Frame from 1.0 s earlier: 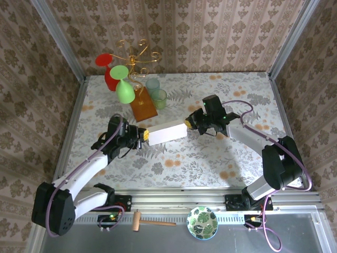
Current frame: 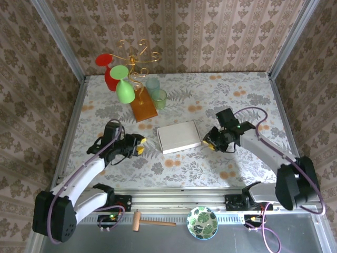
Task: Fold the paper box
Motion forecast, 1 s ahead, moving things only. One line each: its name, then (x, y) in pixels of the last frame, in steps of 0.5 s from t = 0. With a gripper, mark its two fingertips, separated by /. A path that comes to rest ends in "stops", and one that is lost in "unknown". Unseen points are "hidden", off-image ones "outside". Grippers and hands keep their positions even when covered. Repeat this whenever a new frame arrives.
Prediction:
robot's left gripper: (143, 147)/(145, 141) (104, 138)/(116, 123) (86, 141)/(104, 135)
robot's right gripper: (205, 142)/(209, 146) (225, 114)/(243, 124) (229, 123)/(249, 123)

